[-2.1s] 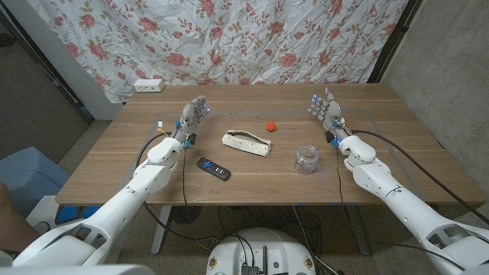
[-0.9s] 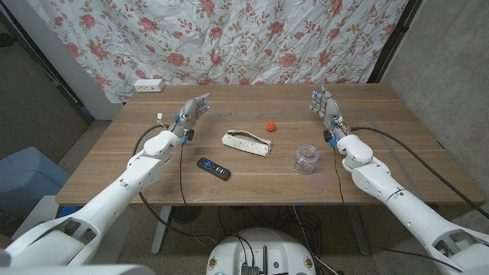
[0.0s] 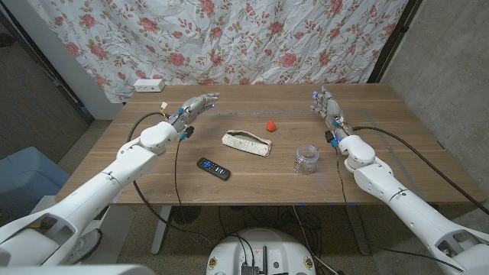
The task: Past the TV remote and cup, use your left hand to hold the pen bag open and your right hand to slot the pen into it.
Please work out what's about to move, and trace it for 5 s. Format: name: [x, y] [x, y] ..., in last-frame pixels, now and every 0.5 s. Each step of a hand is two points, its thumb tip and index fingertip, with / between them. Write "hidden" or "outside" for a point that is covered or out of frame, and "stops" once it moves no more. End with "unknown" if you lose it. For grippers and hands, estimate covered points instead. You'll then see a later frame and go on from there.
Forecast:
left robot hand: [219, 94]/[218, 98] [220, 95]/[219, 98] [221, 95]/[219, 99] [220, 95]/[219, 100] [219, 95]/[219, 100] [218, 95]/[218, 100] [215, 95]/[216, 100] [213, 96]/[214, 101] [212, 97]/[214, 102] stops
right robot hand: [323, 87]/[315, 93] [315, 85]/[310, 88] [301, 86]/[300, 87] [287, 92]/[291, 88] [279, 99]/[285, 90] [277, 106]/[280, 94] [275, 112]/[277, 98] [274, 119]/[275, 104] [274, 124]/[273, 109] [273, 128]/[271, 114] [273, 131]/[270, 117]

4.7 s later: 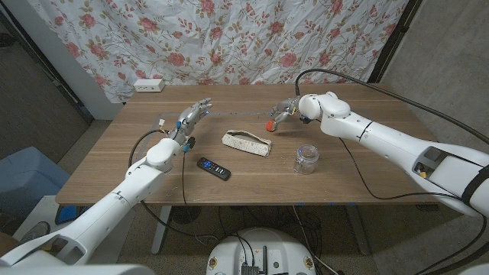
small red strawberry-shaped object: [270, 126] [270, 126] [270, 126] [270, 126] [270, 126] [270, 126] [269, 125] [270, 121] [271, 117] [272, 113] [272, 111]
left robot hand: [210, 99]/[212, 105] [209, 99]/[211, 105] [209, 100]/[211, 106] [209, 102]/[211, 108] [209, 102]/[211, 108] [209, 102]/[212, 108] [210, 102]/[213, 107] [213, 101]/[214, 106] [218, 100]/[217, 106] [222, 104]/[222, 102] [224, 109]/[226, 102]
right robot hand: [273, 130]/[270, 115] [273, 132]/[270, 118] [272, 132]/[270, 120] [272, 132]/[270, 120] [272, 131]/[271, 120] [271, 131]/[271, 120] [270, 130]/[270, 119] [271, 126]/[272, 116] [272, 121]/[274, 112] [273, 117]/[275, 108] [274, 114]/[275, 105]

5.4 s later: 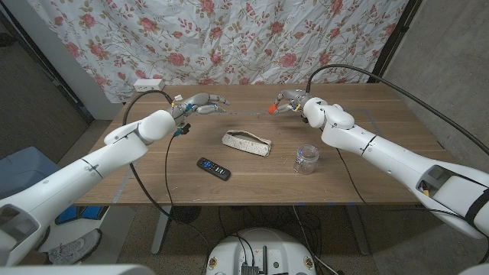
left robot hand: [226, 112]/[228, 104] [227, 113]/[231, 107] [230, 115]/[234, 110] [233, 118]/[236, 114] [234, 122]/[237, 118] [235, 127]/[238, 122] [236, 131]/[239, 126] [237, 134]/[240, 129] [237, 136]/[240, 131] stops

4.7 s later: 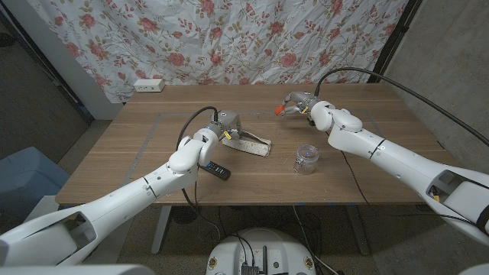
small red strawberry-shaped object: [280, 110] [280, 111] [280, 111] [280, 111] [280, 111] [274, 112] [268, 113] [263, 114] [259, 117] [255, 120] [252, 123]
right robot hand: [281, 113]/[283, 105] [282, 114]/[283, 106] [282, 114]/[284, 106] [282, 114]/[284, 106] [281, 114]/[283, 106] [275, 115]/[278, 107] [269, 117]/[272, 108] [264, 118]/[266, 108] [260, 121]/[262, 111] [257, 124]/[258, 114] [253, 128]/[255, 117]

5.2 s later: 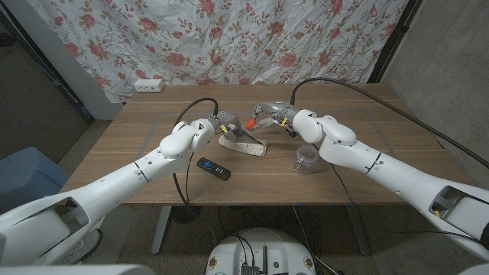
small red strawberry-shaped object: [251, 124] [249, 126] [248, 128] [246, 130] [245, 131] [246, 136] [249, 142] [253, 141] stops
right robot hand: [252, 129]/[254, 118] [250, 131]/[251, 121] [249, 133]/[250, 123] [248, 136]/[249, 124] [247, 137]/[248, 125] [247, 137]/[247, 126] [248, 137]/[246, 128] [248, 137]/[245, 128] [248, 137]/[246, 126] [249, 136]/[250, 125] [250, 135]/[252, 123]

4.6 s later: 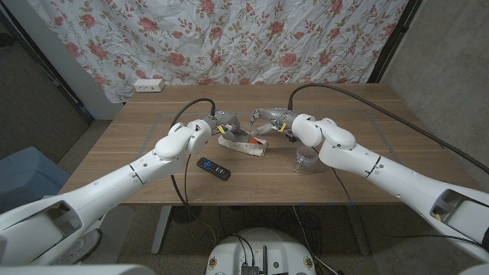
left robot hand: [234, 141]/[244, 134] [234, 139]/[242, 131] [234, 138]/[239, 128] [232, 135]/[236, 124] [230, 130]/[232, 120] [228, 125]/[228, 115] [227, 121]/[224, 110] [225, 116]/[219, 105] [220, 110]/[215, 101] [216, 104]/[211, 97] [214, 100]/[209, 94]
right robot hand: [249, 136]/[251, 125] [251, 134]/[252, 123] [252, 133]/[254, 122] [252, 130]/[255, 119] [253, 126]/[257, 114] [255, 120]/[261, 110] [262, 114]/[268, 104] [272, 107]/[276, 99] [283, 101]/[287, 98] [294, 96]/[297, 97] [301, 93]/[303, 96]

